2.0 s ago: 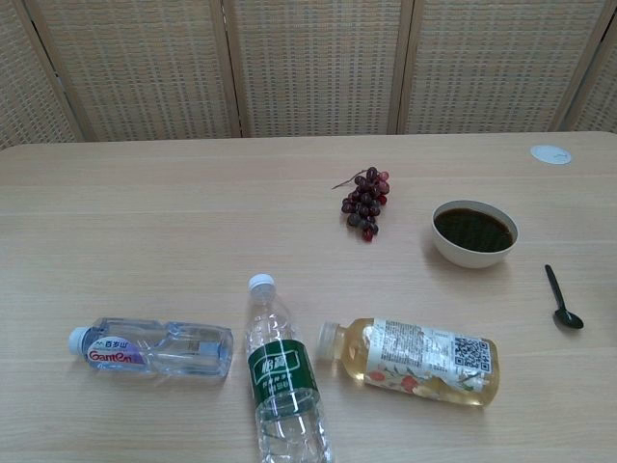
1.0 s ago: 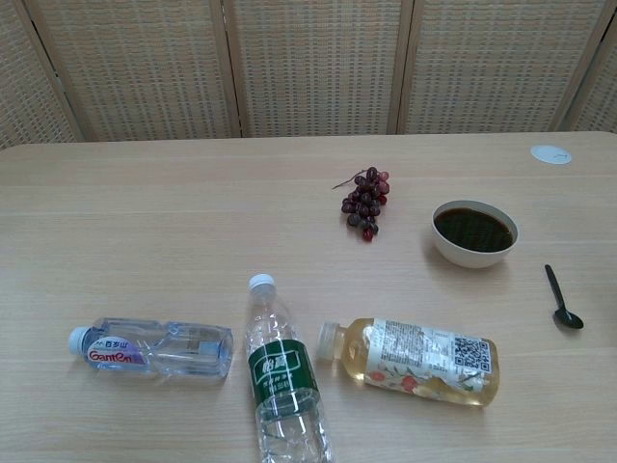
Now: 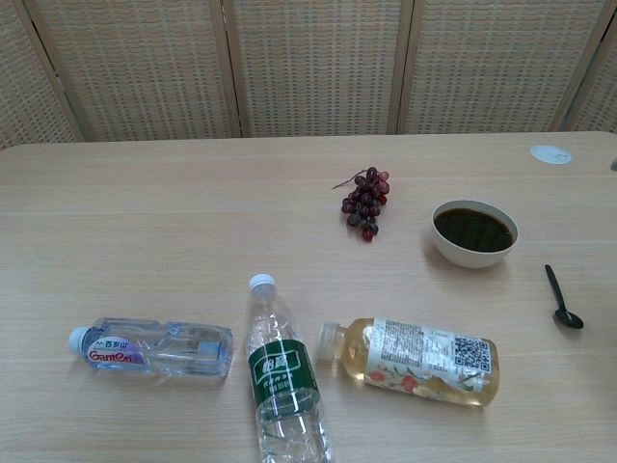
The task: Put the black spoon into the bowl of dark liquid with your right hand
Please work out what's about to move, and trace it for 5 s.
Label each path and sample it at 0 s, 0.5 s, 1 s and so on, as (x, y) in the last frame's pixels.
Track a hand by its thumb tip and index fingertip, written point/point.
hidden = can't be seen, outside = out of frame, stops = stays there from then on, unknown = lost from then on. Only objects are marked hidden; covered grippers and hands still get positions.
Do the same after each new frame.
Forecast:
black plastic spoon: (563, 301) (563, 301) (563, 301) (563, 301) (568, 299) (580, 295) (584, 294) (584, 292) (586, 307) stops
right robot hand: (615, 183)/(611, 168) (598, 243)/(546, 233) (578, 291)/(533, 299) (585, 310)/(545, 320) (597, 314)/(563, 322) (612, 314)/(591, 314) (615, 314)/(600, 310) (615, 320)/(604, 317) (615, 324)/(615, 317) outside (615, 280)/(603, 251)

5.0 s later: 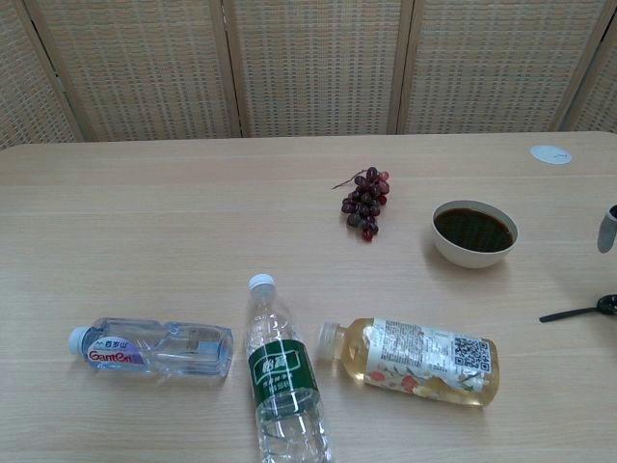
black plastic spoon: (586, 310) (586, 310) (586, 310) (586, 310) (586, 310) (586, 310) (586, 310) (586, 310) (586, 310) (586, 305) (587, 293)
right robot hand: (615, 280)/(603, 251) (598, 283)/(583, 258) (570, 292)/(566, 279) (563, 302)/(561, 296) (564, 306)/(557, 298) (566, 314)/(558, 301) (565, 317)/(558, 307) (563, 318)/(556, 311) (562, 320)/(557, 313) (563, 315)/(559, 312) (565, 301)/(561, 300)

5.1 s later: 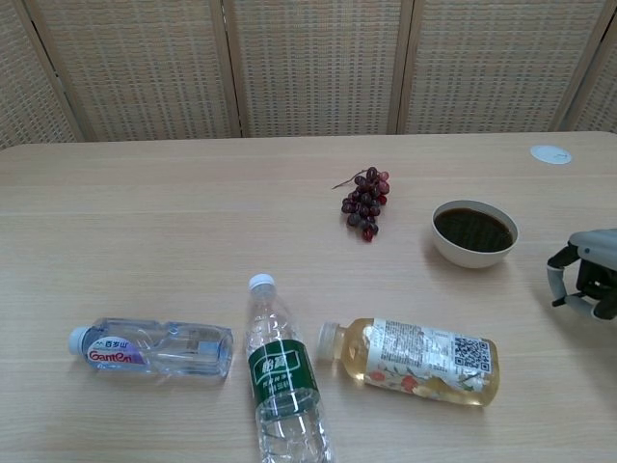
black plastic spoon: (587, 291) (561, 241) (507, 197) (471, 192) (477, 216) (482, 217) (462, 219) (474, 217) (462, 218) (472, 228) (466, 219)
right robot hand: (566, 299)/(561, 298) (545, 231)/(538, 232) (494, 175)/(486, 177) (461, 170)/(454, 171) (466, 197)/(460, 197) (468, 201)/(463, 199) (444, 204)/(439, 203) (459, 201)/(453, 201) (446, 203)/(440, 204) (454, 215)/(449, 216) (448, 204)/(442, 206)

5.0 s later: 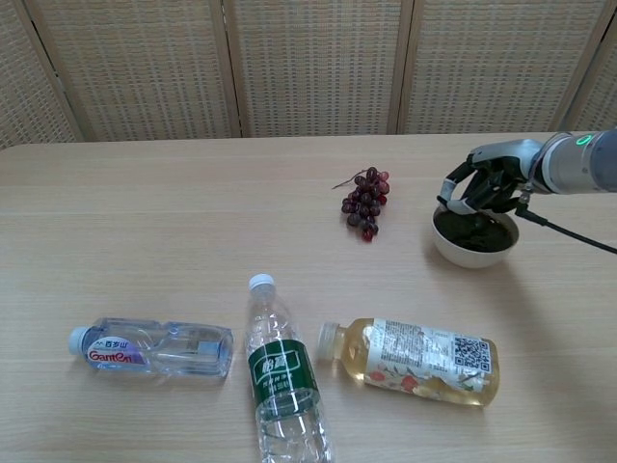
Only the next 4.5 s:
black plastic spoon: (466, 218) (468, 227) (471, 220) (468, 226) (475, 228) (470, 221) (471, 229) (470, 236) stops
right robot hand: (447, 204)/(442, 205) (450, 214)/(445, 216) (455, 208)/(450, 210) (449, 215)/(445, 217) (456, 217)/(451, 219) (451, 208)/(446, 209) (453, 219)/(444, 210) (469, 207)/(457, 178) (510, 154)/(500, 117) (615, 162)/(603, 102)

